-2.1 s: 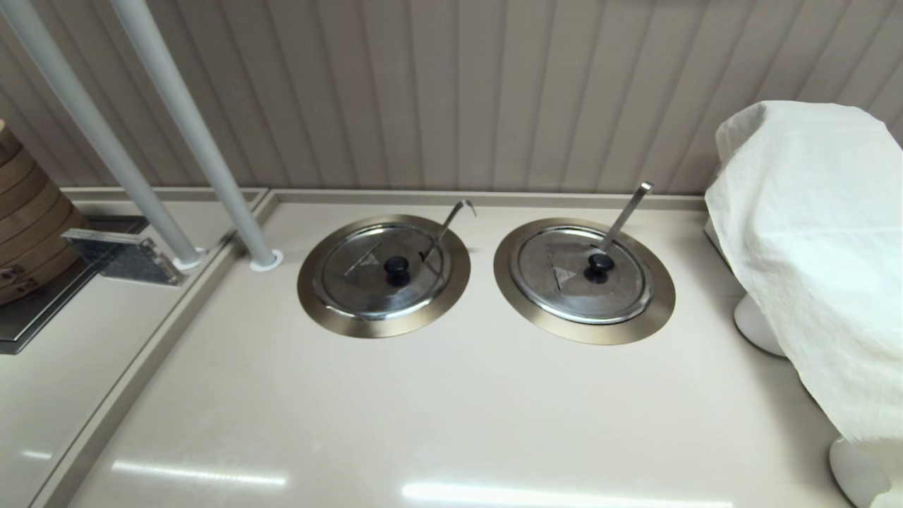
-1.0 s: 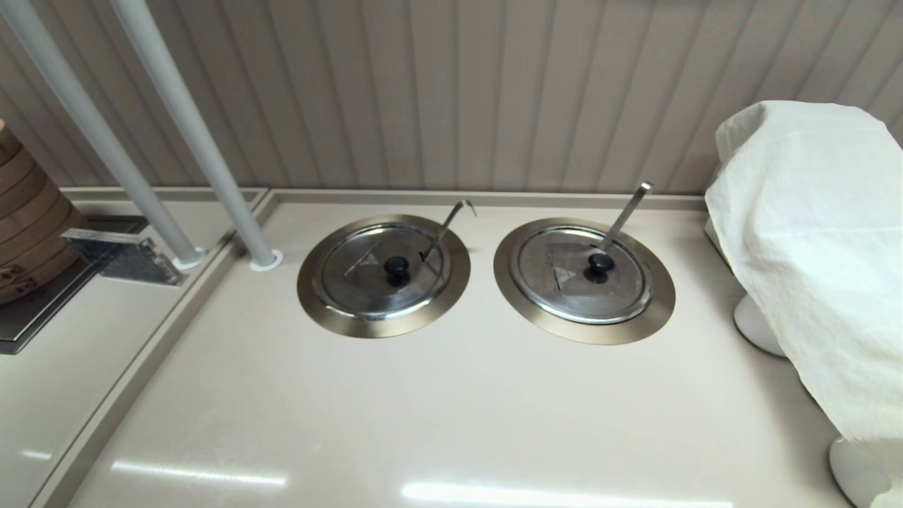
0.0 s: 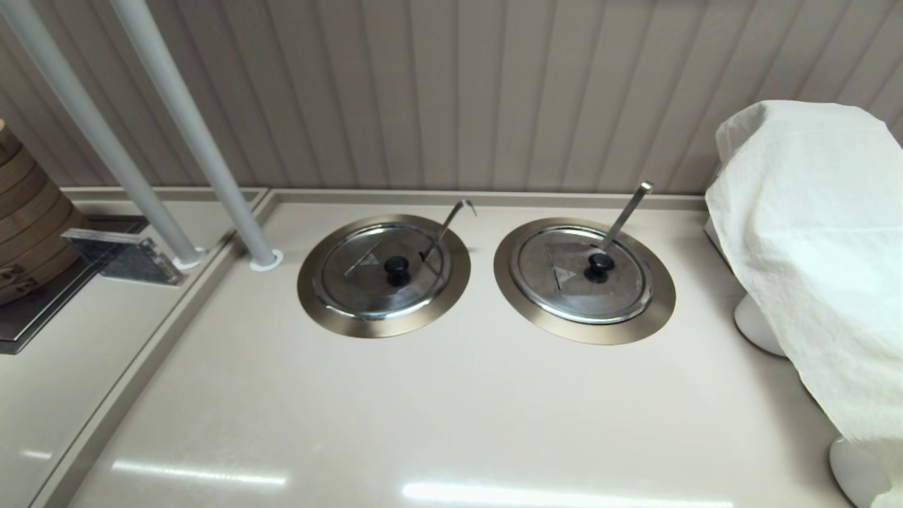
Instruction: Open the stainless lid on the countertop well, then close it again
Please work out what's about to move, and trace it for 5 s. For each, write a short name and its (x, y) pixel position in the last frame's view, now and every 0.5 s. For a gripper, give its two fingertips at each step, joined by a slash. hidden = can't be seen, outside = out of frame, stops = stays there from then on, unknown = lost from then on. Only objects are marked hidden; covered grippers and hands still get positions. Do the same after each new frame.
robot's left gripper: outside (221, 182)/(223, 182) (325, 209)/(327, 209) (352, 235)/(354, 235) (351, 248)/(382, 249) (345, 246)/(396, 245) (340, 251)/(397, 251) (338, 252)/(398, 252) (336, 252)/(397, 251) (339, 257)/(399, 256) (345, 267)/(404, 268)

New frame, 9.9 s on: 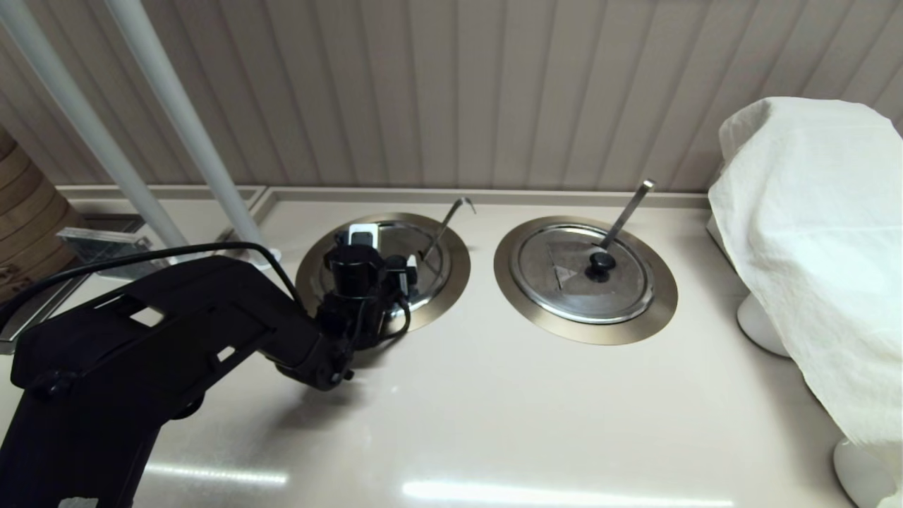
hinged stainless lid with black knob: (391, 267) (391, 267) (391, 267) (390, 266) (387, 263) (383, 257) (377, 252) (370, 245) (363, 241) (359, 238) (356, 237)
robot's left gripper: (357, 262)/(412, 260) (355, 258)/(411, 256) (354, 261)/(410, 259) (352, 262)/(408, 261) (348, 256)/(405, 255) (341, 246)/(399, 244) (330, 239)/(389, 236) (315, 229)/(375, 224) (305, 224)/(365, 217) (295, 219)/(355, 212) (281, 215)/(342, 207)

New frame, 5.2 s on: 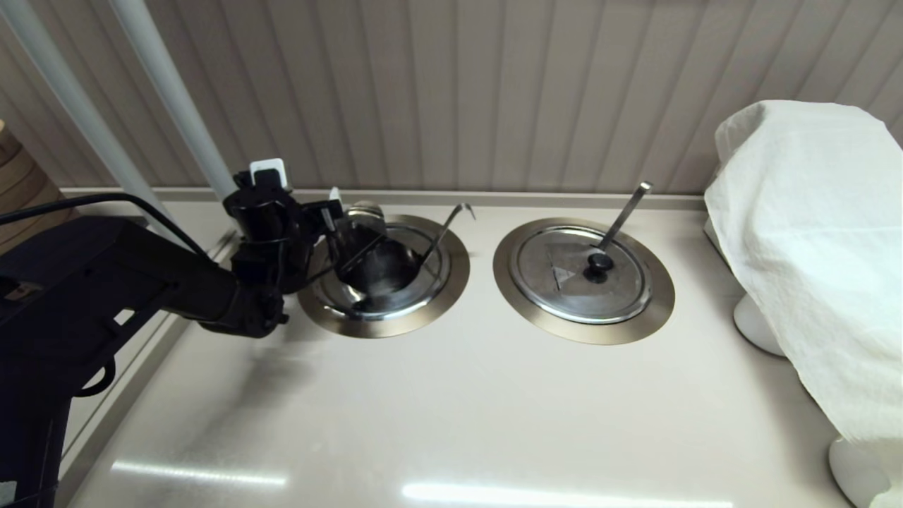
robot's left gripper: (274, 213)/(335, 205) (256, 195)/(319, 184) (243, 169)/(310, 156) (328, 181)/(388, 190) (377, 214)/(425, 231) (396, 219)/(442, 236) (406, 210)/(453, 226) (367, 210)/(414, 222) (372, 241)/(415, 263) (405, 233)/(452, 258) (416, 217)/(465, 237)

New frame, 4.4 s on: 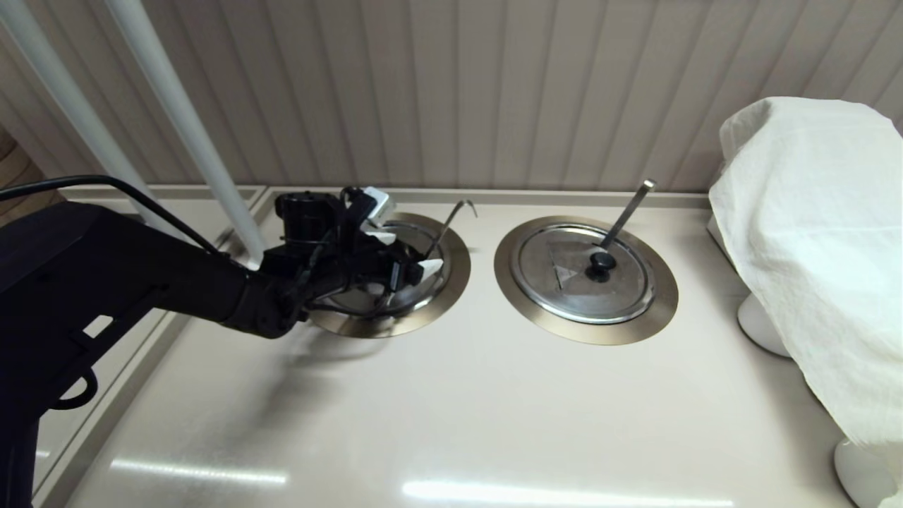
steel ladle with hooked handle: (436, 241) (436, 241) (435, 241) (428, 238) (413, 228) (395, 222) (376, 215) (380, 217) (391, 219) (384, 218) (380, 222)
robot's left gripper: (398, 236)/(444, 262) (416, 217)/(466, 239) (412, 217)/(461, 232) (424, 221)/(449, 229) (422, 217)/(425, 218) (392, 188)/(395, 188) (385, 188)/(388, 188) (391, 192)/(394, 193) (414, 203)/(417, 204) (396, 197)/(399, 197) (399, 212)/(402, 212)

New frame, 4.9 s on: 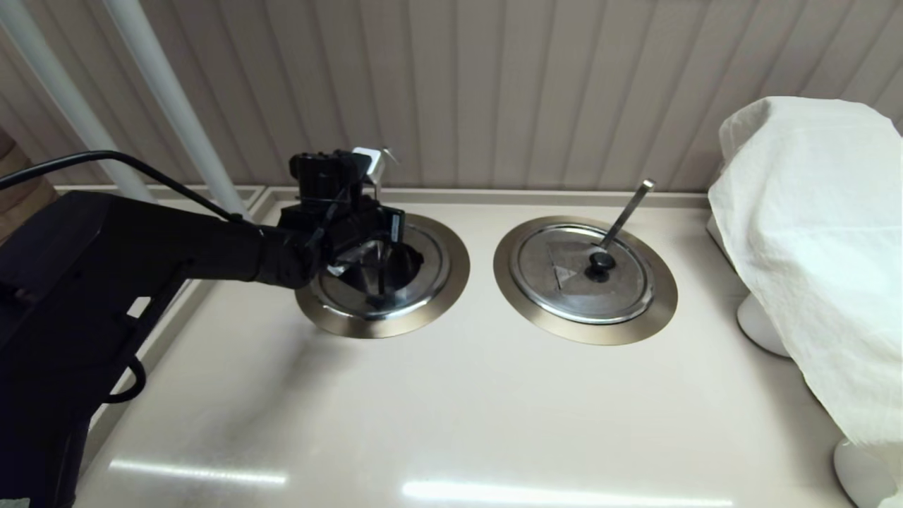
steel ladle with hooked handle: (380, 223) (383, 220) (386, 216) (379, 224) (396, 231) (405, 232) (408, 230) (408, 228) (408, 229) (422, 229) (429, 233)
robot's left gripper: (396, 208)/(399, 209) (413, 211)/(417, 212) (402, 196)/(405, 197) (392, 216)/(395, 217) (417, 228)/(420, 228) (424, 222)/(427, 223) (421, 216)/(424, 217) (417, 212)/(420, 212) (419, 210)/(424, 211) (407, 208)/(442, 213) (404, 230)/(449, 241)

